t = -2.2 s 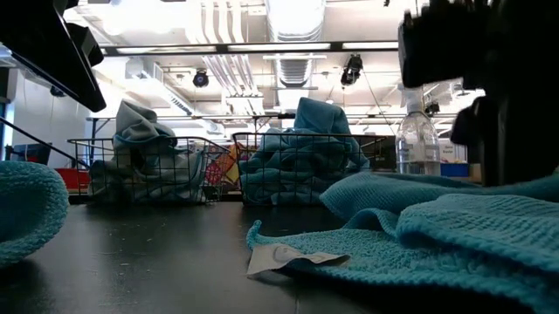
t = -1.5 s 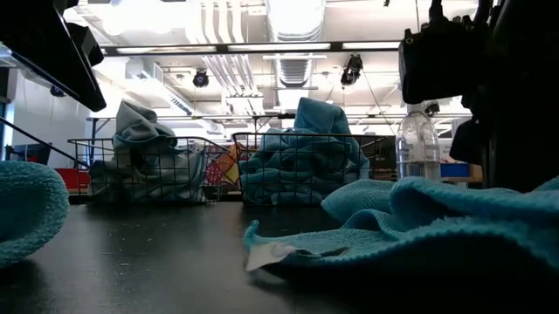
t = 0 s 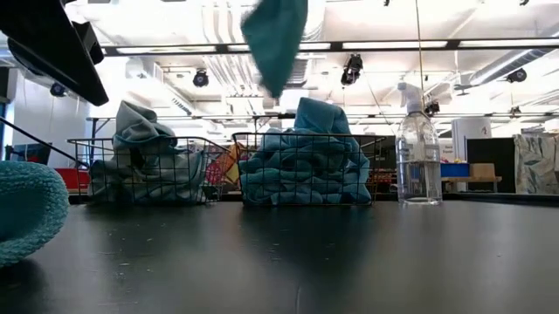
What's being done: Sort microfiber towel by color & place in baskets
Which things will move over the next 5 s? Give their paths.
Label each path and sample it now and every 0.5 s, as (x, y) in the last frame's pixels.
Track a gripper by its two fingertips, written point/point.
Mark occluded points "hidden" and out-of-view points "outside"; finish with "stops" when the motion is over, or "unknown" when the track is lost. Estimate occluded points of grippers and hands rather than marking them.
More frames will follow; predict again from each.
teal microfiber towel: (275, 22) (300, 55) (294, 84) (283, 120) stops
teal microfiber towel: (26, 209) (26, 209) (26, 209) (26, 209) (26, 209) (26, 209) (26, 209) (26, 209) (23, 208) (12, 205) (7, 204)
left gripper: (99, 106)/(107, 101) (106, 96)/(114, 91) (106, 102)/(114, 96) (101, 117)/(110, 111) (117, 87)/(125, 83) outside outside outside outside outside outside
right gripper: outside (302, 20)/(307, 21) (297, 23)/(305, 25) (289, 29)/(302, 31) (279, 20)/(287, 34) (308, 24)/(311, 46) (362, 67)/(367, 81) (415, 110)/(423, 115) (420, 113)/(431, 117) stops

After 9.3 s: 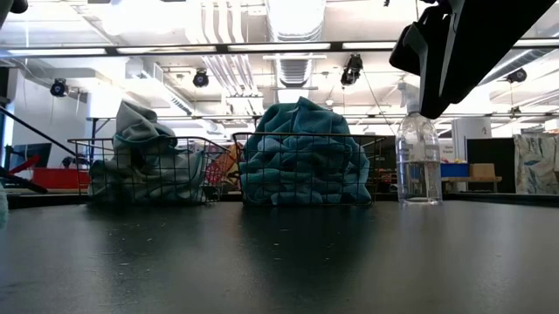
teal microfiber towel: (3, 206) (3, 207) (18, 166) (56, 128) (136, 109) (176, 80) (183, 48) (267, 57) (268, 72) (270, 88) (271, 103)
right gripper: (421, 114)/(432, 120) (420, 114)/(432, 119) (420, 114)/(431, 119) (420, 114)/(431, 119) (419, 114)/(431, 119) (419, 114)/(431, 119) (393, 99)/(404, 105) (384, 98)/(396, 103) (387, 101)/(399, 106) (390, 104)/(401, 109) (393, 107)/(404, 113)

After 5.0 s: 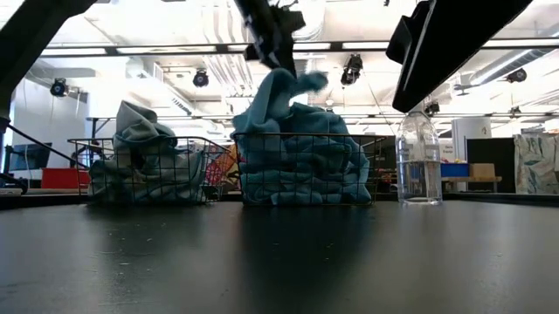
left gripper: (286, 78)/(296, 79) (278, 60)/(286, 58) (270, 42)/(277, 36) outside outside (144, 24)/(152, 17) outside outside outside outside outside
right gripper: (393, 107)/(404, 113) (387, 107)/(397, 113) (381, 106)/(390, 113) (379, 106)/(388, 113) (376, 104)/(385, 111) (396, 116)/(405, 123) outside outside outside outside outside

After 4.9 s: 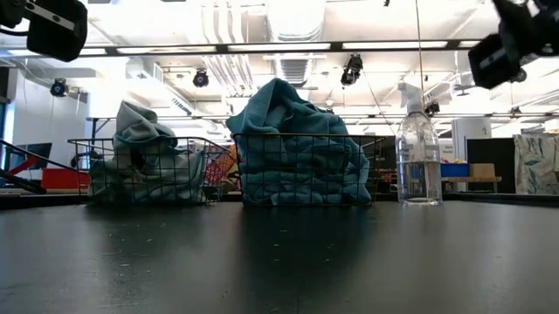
right gripper: outside outside outside (445, 72)/(447, 61) (434, 103)/(438, 103) (433, 122)/(438, 126) (437, 129)/(441, 133) stops

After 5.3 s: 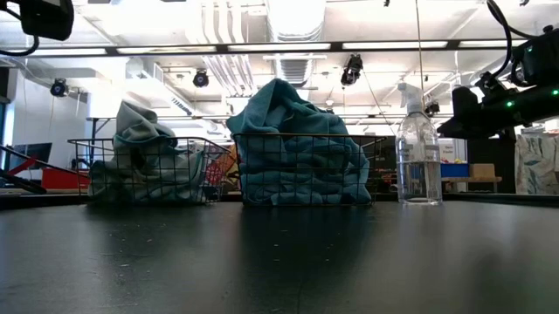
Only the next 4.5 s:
left gripper: outside outside (35, 3)/(64, 18) (62, 11)/(85, 25) (117, 50)/(128, 61) (146, 97)/(151, 101) (139, 130)/(154, 124) (136, 138)/(153, 130) stops

